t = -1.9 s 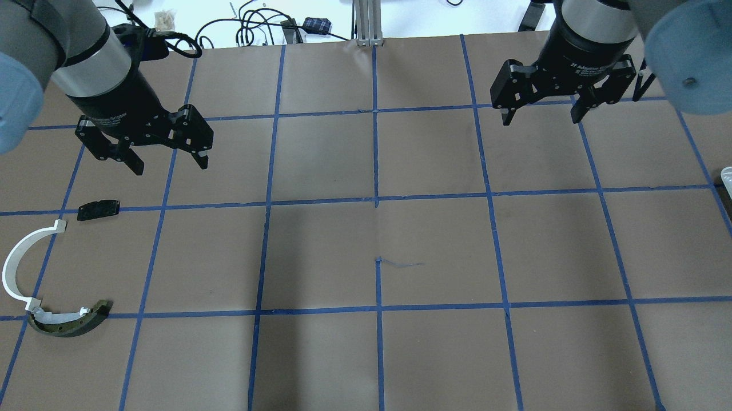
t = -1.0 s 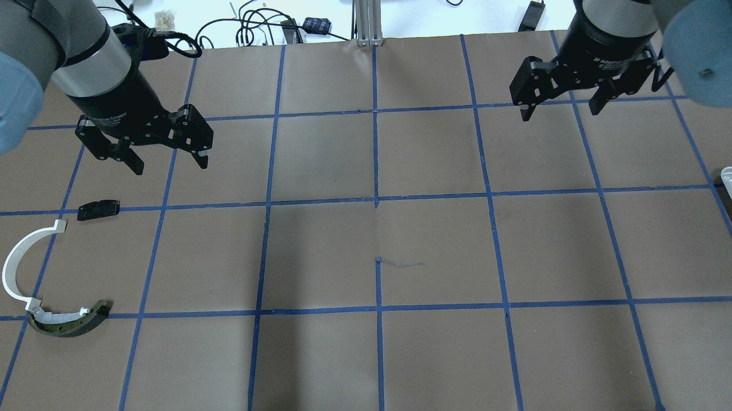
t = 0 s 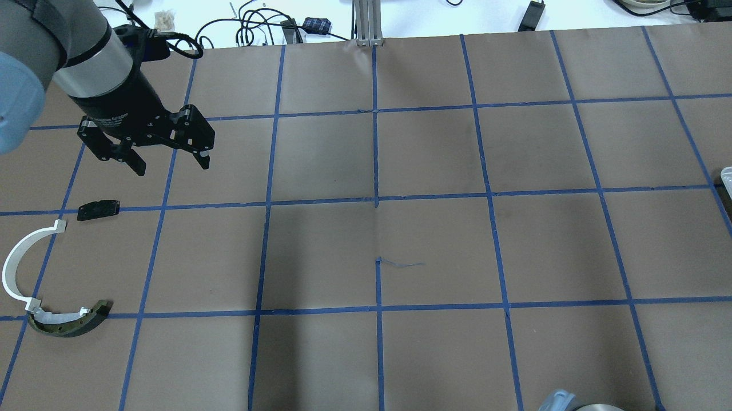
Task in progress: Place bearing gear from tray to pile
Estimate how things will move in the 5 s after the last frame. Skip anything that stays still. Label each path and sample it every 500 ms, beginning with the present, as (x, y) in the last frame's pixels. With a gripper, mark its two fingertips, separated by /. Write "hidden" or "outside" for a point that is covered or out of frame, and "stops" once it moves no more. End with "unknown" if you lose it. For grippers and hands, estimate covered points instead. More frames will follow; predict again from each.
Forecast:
robot's right gripper: outside outside outside outside outside outside outside outside outside outside (650, 131)/(654, 122)

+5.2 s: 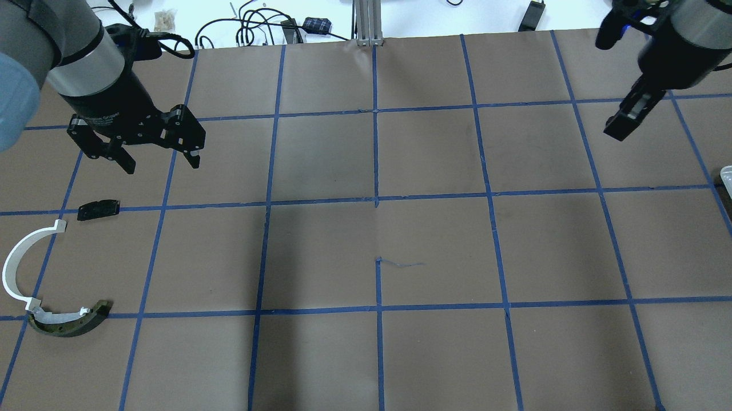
robot's left gripper: (137, 169)/(196, 164) (136, 169)/(195, 164) (139, 170)/(197, 165) (149, 167)/(204, 161) (159, 166)/(212, 161) (196, 142)/(245, 139) (259, 131)/(303, 129) (323, 151)/(363, 148) (346, 152)/(385, 148) (354, 159)/(392, 155) (361, 167)/(395, 164)
robot's right gripper: (612, 133)/(618, 125) (512, 138)/(521, 131) (421, 153)/(431, 148) (379, 160)/(392, 156) (379, 161)/(392, 155) (459, 144)/(476, 133) (618, 128)/(635, 108) outside outside outside outside

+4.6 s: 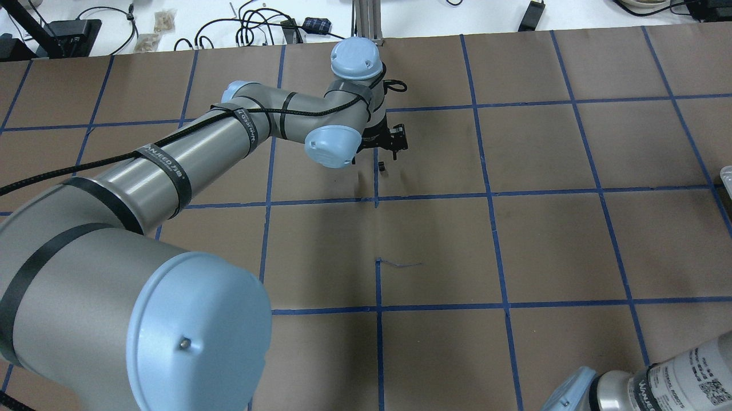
small black bearing gear: (381, 167) (381, 167) (380, 166) (379, 164) (298, 153) (213, 146) (112, 181) (52, 218) (50, 240) (69, 249) (65, 250)
robot's left gripper: (355, 160)/(393, 157) (362, 169)/(395, 166) (373, 172)/(385, 171) (375, 165)/(381, 165) (319, 146)/(325, 146) (212, 145)/(219, 145) (108, 179)/(114, 180) (48, 219)/(55, 220) (44, 239)/(51, 239) (39, 244)/(58, 244) (31, 236)/(70, 236)
robot's right gripper: outside outside outside outside outside outside outside outside (664, 142)/(670, 132) (510, 147)/(521, 140) (395, 170)/(406, 166)

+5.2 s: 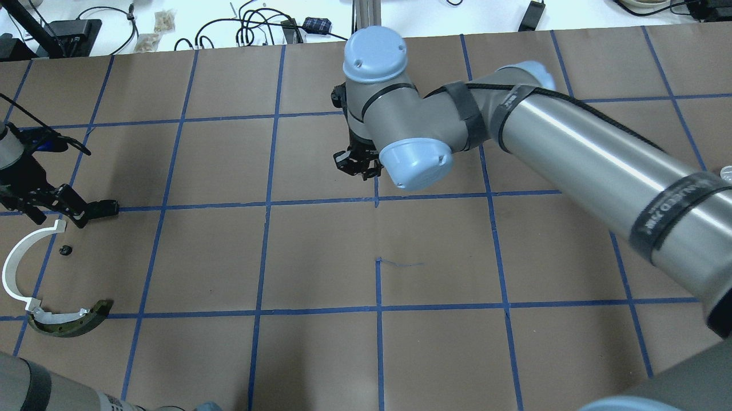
small black bearing gear: hidden (360, 199) (360, 199) (359, 199) (358, 200) (358, 200) (358, 200) (358, 200) (350, 209) (334, 228) (328, 235)
robot's left gripper: (43, 221)/(82, 224) (109, 170)/(149, 175) (169, 153)/(211, 157) (255, 148)/(294, 158) (322, 167)/(357, 185) (341, 179)/(373, 200) (345, 186)/(374, 205) (351, 195)/(367, 206) (357, 194)/(358, 194) (322, 176)/(323, 176) (320, 197)/(337, 210)
robot's right gripper: (371, 178)/(382, 175) (355, 186)/(375, 181) (421, 149)/(473, 141) (515, 126)/(580, 128) (520, 122)/(585, 124) (525, 125)/(591, 127) (557, 117)/(630, 117) (567, 98)/(644, 98) (589, 60)/(679, 57) (575, 63)/(660, 61) (547, 84)/(623, 86)

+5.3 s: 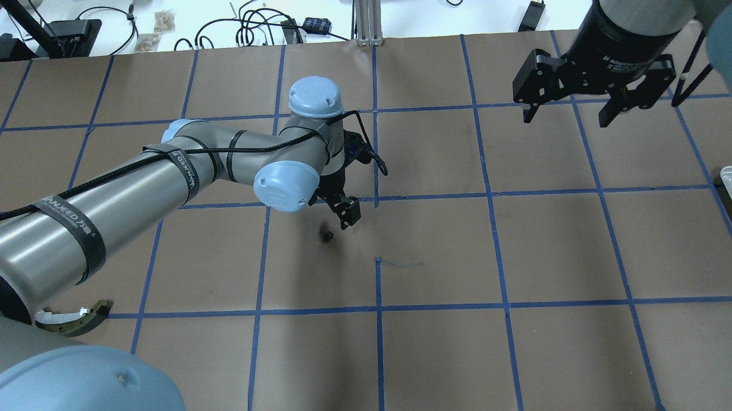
small black bearing gear: (327, 236) (327, 236) (327, 236) (327, 236) (325, 231) (288, 205) (177, 187) (72, 199) (60, 220) (68, 226) (73, 225)
robot's left gripper: (315, 205)/(343, 225) (311, 214)/(341, 236) (308, 220)/(338, 242) (314, 227)/(333, 241) (323, 233)/(328, 237) (296, 206)/(301, 210) (175, 172)/(181, 174) (60, 201)/(66, 202) (60, 222)/(66, 223) (63, 229)/(70, 230) (45, 235)/(71, 239)
robot's right gripper: (530, 116)/(601, 119) (531, 135)/(601, 137) (540, 133)/(612, 135) (544, 132)/(618, 134) (544, 129)/(617, 130) (544, 194)/(618, 190) (523, 197)/(591, 192) (533, 222)/(607, 218) (538, 237)/(612, 232) stops

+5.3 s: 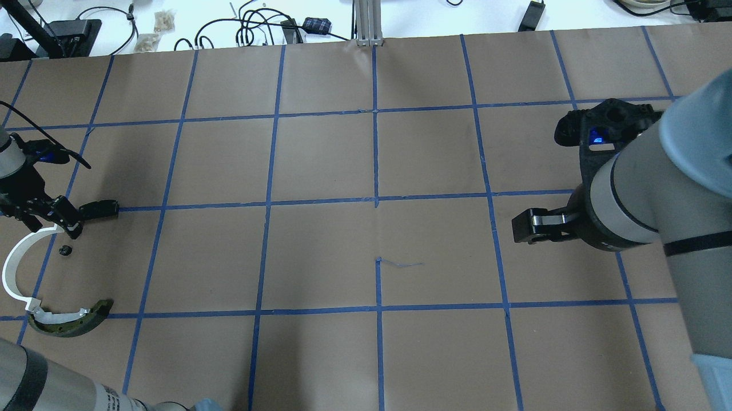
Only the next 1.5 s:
robot's left gripper: (39, 229)/(76, 235) (64, 186)/(108, 188) (126, 146)/(175, 147) (166, 143)/(219, 144)
robot's right gripper: (534, 236)/(607, 231) (528, 237)/(598, 233) (527, 250)/(594, 246) (523, 250)/(590, 247)

